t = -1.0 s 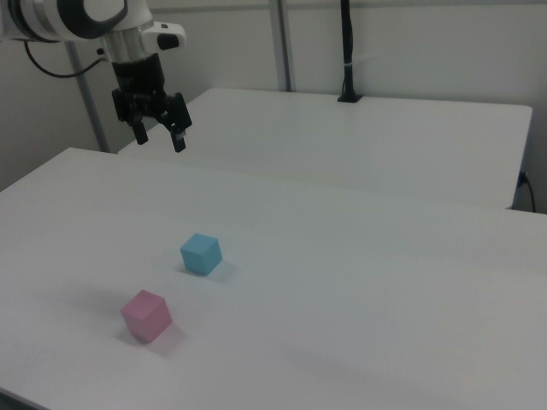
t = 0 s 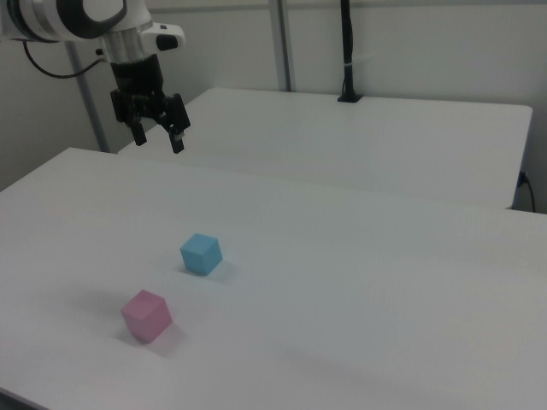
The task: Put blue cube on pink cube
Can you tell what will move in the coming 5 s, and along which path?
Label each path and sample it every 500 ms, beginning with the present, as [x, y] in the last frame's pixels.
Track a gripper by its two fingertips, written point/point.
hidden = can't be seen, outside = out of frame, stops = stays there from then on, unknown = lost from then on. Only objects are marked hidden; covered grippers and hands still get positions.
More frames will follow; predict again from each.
blue cube: [202, 254] [202, 254] [202, 254] [202, 254] [202, 254] [202, 254] [202, 254] [202, 239] [200, 205] [198, 171] [172, 166]
gripper: [179, 152]/[145, 146] [183, 161]/[149, 154] [193, 177]/[160, 171] [202, 211]/[170, 205] [208, 235]/[177, 229] [216, 249]/[186, 243] [216, 258]/[187, 253] [215, 260]/[195, 255] [207, 221]/[186, 217] [210, 167]/[187, 163] [196, 165]/[172, 160]

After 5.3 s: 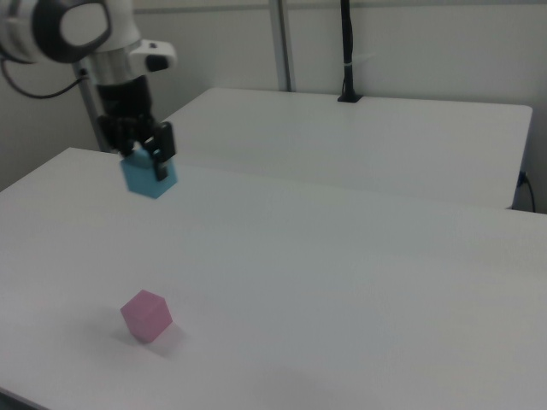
blue cube: [149, 173] [138, 205] [128, 237] [117, 269] [124, 279] [133, 287] [139, 293] stops
gripper: [163, 179]/[137, 173] [116, 208]/[90, 203] [113, 222]/[87, 216] [129, 274]/[106, 266] [149, 292]/[128, 284] [150, 295]/[129, 287] [152, 297]/[127, 286] [150, 265]/[120, 254] [138, 179]/[106, 172] [157, 170]/[124, 163] [174, 156]/[140, 151]

